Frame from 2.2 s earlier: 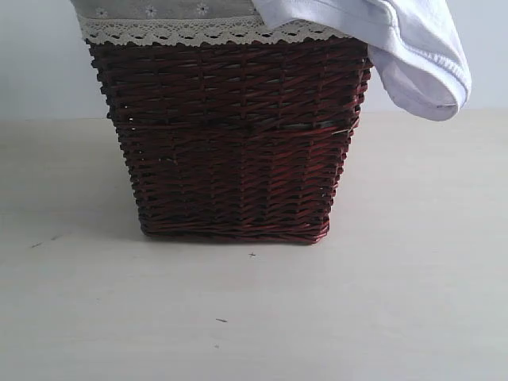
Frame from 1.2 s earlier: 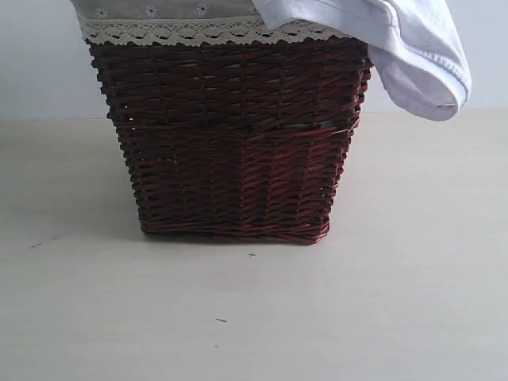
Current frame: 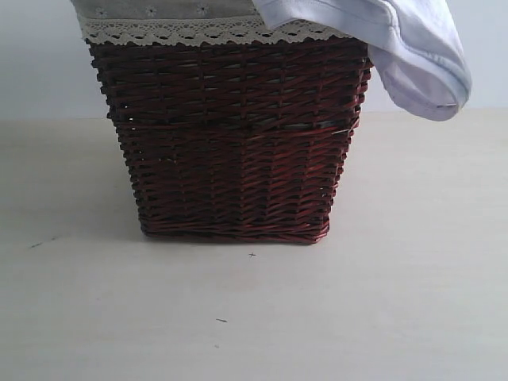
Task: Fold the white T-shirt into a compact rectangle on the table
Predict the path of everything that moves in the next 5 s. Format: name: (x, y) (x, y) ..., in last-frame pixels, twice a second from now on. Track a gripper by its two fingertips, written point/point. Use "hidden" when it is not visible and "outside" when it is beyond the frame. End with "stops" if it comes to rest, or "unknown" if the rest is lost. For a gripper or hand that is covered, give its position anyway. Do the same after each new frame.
white T-shirt with red lettering: (389, 38) (387, 37) (386, 36) (382, 32) (374, 15) hidden hidden hidden hidden (465, 198) (415, 258)
dark red wicker basket: (229, 111) (229, 111) (229, 111) (229, 111) (230, 112) (238, 116) (243, 116) stops
robot's right gripper: outside (412, 90)/(454, 65) (437, 77)/(497, 40) (402, 61)/(460, 32) (406, 33)/(411, 31) outside outside outside outside outside outside

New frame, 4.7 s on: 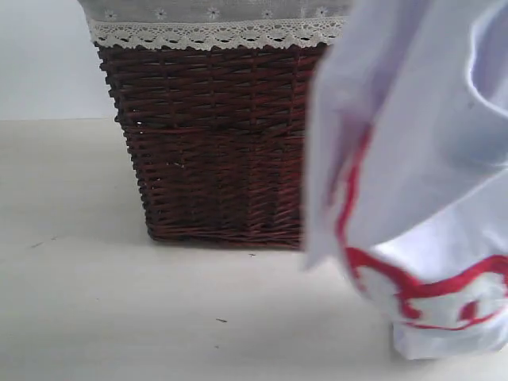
white T-shirt with red lettering: (421, 175) (413, 292) (412, 320) (410, 322) (409, 324) (409, 325) (413, 319) (413, 317) (411, 317) (413, 300) (400, 314)
robot's right gripper: outside outside outside (474, 185)/outside (454, 280)/(479, 240) (438, 306)/(459, 258) (453, 263)/(472, 232) (439, 238)/(441, 234) (407, 275)/(424, 240) (447, 189)/(448, 188) outside

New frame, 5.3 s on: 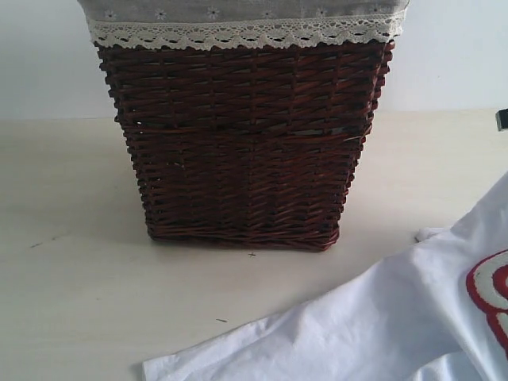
white T-shirt with red lettering: (393, 322) (391, 325) (391, 325) (391, 325) (391, 325) (391, 325) (391, 325) (391, 325) (371, 314) (321, 284) (291, 266)
dark red wicker basket: (245, 116) (245, 116) (245, 116) (246, 110) (250, 94) (246, 87) (237, 87) stops
robot's right gripper: outside (475, 44)/outside (397, 84)/(398, 84) (291, 124)/(291, 124) (269, 91)/(270, 91) (236, 95)/(236, 95) (272, 208)/(274, 206) (318, 317)/(324, 277) (306, 271)/(307, 270) (245, 136)/(246, 135) (268, 97)/(304, 74)

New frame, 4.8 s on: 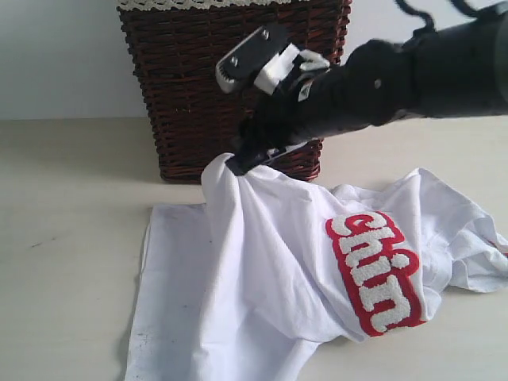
white T-shirt with red lettering: (291, 266) (291, 266) (291, 266) (291, 266) (291, 266) (284, 266) (267, 267) (250, 268) (227, 266) (213, 265) (213, 266)
robot's left gripper: outside outside outside outside (112, 305)/(133, 311) (138, 292)/(173, 295) (157, 302)/(159, 302) (43, 214)/(46, 214) (46, 157)/(82, 147) (178, 205)/(210, 221) (199, 246)/(227, 273)
robot's right gripper: (233, 142)/(261, 116) (343, 59)/(384, 37) (373, 116)/(386, 109) (374, 113)/(386, 107) (370, 105)/(382, 98) (370, 106)/(383, 99) (370, 106)/(383, 99) (371, 108)/(383, 101) (396, 135)/(410, 129) (412, 218)/(447, 205) (392, 225)/(397, 224)

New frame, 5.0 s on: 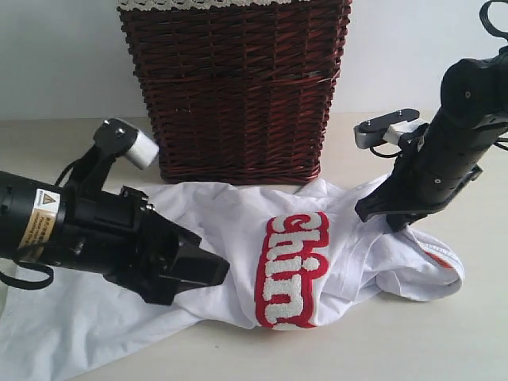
white T-shirt with red lettering: (213, 266) (218, 257) (220, 242) (222, 239) (222, 240) (222, 240) (222, 240) (238, 254) (239, 264) (235, 271) (237, 283)
robot's left gripper: (199, 246)/(227, 273) (310, 293)/(336, 356) (344, 284)/(368, 344) (366, 284)/(372, 296) (274, 226)/(274, 226) (331, 347)/(331, 347) (325, 305)/(325, 306) outside outside outside outside
robot's right gripper: (392, 225)/(397, 224) (382, 154)/(386, 153) (359, 88)/(362, 87) (358, 79)/(361, 78) (358, 79)/(361, 79) (357, 79)/(361, 79) (358, 79)/(361, 78) (366, 79)/(369, 79) (384, 88)/(387, 87) (372, 92)/(410, 84) (376, 78)/(419, 69)

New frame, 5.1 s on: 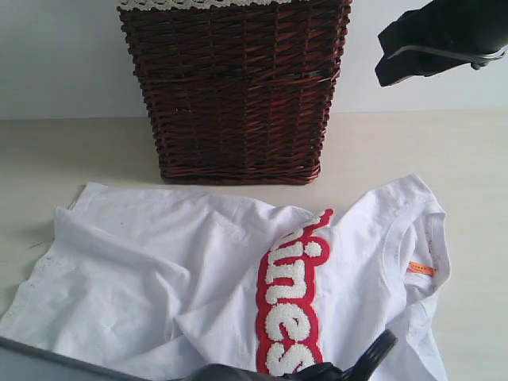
white T-shirt with red lettering: (238, 286) (238, 286) (238, 286) (238, 286) (238, 286) (238, 286) (243, 294) (250, 305) stops
robot's left gripper: outside outside (228, 199)/(229, 200) (247, 225)/(248, 226) (263, 277)/(263, 277) outside outside outside outside (229, 246)/(229, 247) (238, 242)/(238, 242)
robot's right gripper: (376, 78)/(419, 69) (403, 101)/(403, 101) (339, 229)/(340, 229) outside (391, 181)/(391, 181) (366, 186)/(367, 186) (354, 197)/(354, 197) (350, 207)/(350, 207) (342, 235)/(342, 235) (347, 228)/(347, 228) outside

